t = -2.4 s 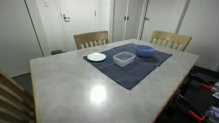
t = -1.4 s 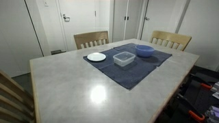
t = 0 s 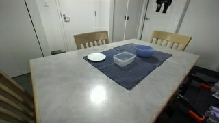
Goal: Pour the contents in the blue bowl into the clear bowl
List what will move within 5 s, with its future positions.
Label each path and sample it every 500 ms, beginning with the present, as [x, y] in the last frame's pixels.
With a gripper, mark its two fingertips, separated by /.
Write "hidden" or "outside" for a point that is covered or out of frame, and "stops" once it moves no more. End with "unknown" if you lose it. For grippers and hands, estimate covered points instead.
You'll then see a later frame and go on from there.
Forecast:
gripper: [164, 13]/[158, 12] [162, 22]/[156, 22] [161, 27]/[155, 27] [158, 32]/[152, 32] [156, 36]/[149, 36] [154, 40]/[148, 40] [153, 45]/[147, 46] [154, 48]/[147, 48] [154, 48]/[149, 48] [153, 49]/[151, 49] [152, 48]/[152, 48]

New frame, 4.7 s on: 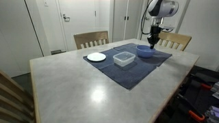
blue bowl: [146, 51] [145, 50] [144, 46] [143, 42] [141, 39] [138, 39] [138, 38] [140, 38] [142, 40] [140, 40] [138, 41]
gripper: [152, 49]/[152, 49] [152, 47]/[151, 47] [152, 43]/[152, 43] [152, 38]/[151, 38] [148, 35]/[148, 35] [145, 34]/[144, 34] [144, 34]/[144, 34] [146, 33]/[146, 33] [147, 34]/[147, 34] [144, 34]/[144, 34] [141, 34]/[141, 34]

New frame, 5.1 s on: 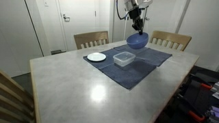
blue bowl: [138, 41] [137, 41] [136, 42] [135, 42] [135, 42] [136, 43] [136, 43] [136, 42] [136, 41] [135, 40] [133, 41]
gripper: [141, 34]/[141, 34] [141, 34]/[140, 34] [139, 34]/[139, 35] [138, 34]/[138, 34] [138, 34]/[138, 34] [138, 35]/[138, 35] [137, 35]/[137, 35] [137, 34]/[137, 34] [136, 33]/[136, 33] [135, 33]/[135, 33] [133, 34]/[133, 34]

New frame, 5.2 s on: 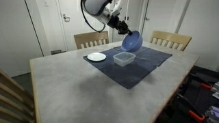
blue bowl: [132, 42] [133, 41] [134, 40] [134, 39] [133, 38] [133, 38] [133, 38] [133, 38] [133, 37] [133, 36] [133, 35]
gripper: [131, 34]/[131, 34] [132, 33]/[132, 33] [132, 32]/[132, 32] [132, 30]/[132, 30] [131, 29]/[131, 29] [129, 30]/[130, 31] [129, 31]/[129, 31] [128, 30]/[129, 30] [128, 30]/[128, 30] [128, 28]/[128, 28] [127, 27]/[127, 27]

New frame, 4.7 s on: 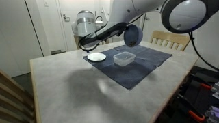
blue bowl: [133, 36] [132, 35] [132, 34] [132, 33] [132, 33] [132, 32] [132, 31] [132, 30] [132, 29] stops
small brown snack pieces: [132, 44] [130, 44] [129, 44] [130, 43] [130, 43] [130, 41] [130, 40] [130, 40] [129, 41] [125, 57] [124, 59]
gripper: [128, 28]/[128, 28] [126, 27]/[126, 27] [126, 26]/[126, 26] [126, 26]/[126, 26] [125, 25]/[126, 26] [125, 24]/[125, 24] [124, 24]/[124, 24] [123, 23]/[124, 23] [123, 22]/[123, 22] [123, 20]/[123, 20] [122, 20]/[123, 20]

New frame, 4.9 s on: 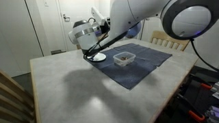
blue bowl: [131, 27] [131, 27] [131, 26] [130, 30] [128, 34] [129, 34] [133, 32] [137, 29] [138, 26] stops
gripper: [122, 20]/[123, 20] [122, 20]/[123, 20] [122, 19]/[123, 20] [122, 23]/[122, 23] [121, 30]/[122, 30] [122, 30]/[122, 30] [125, 26]/[125, 27] [129, 22]/[129, 23] [129, 18]/[129, 18] stops

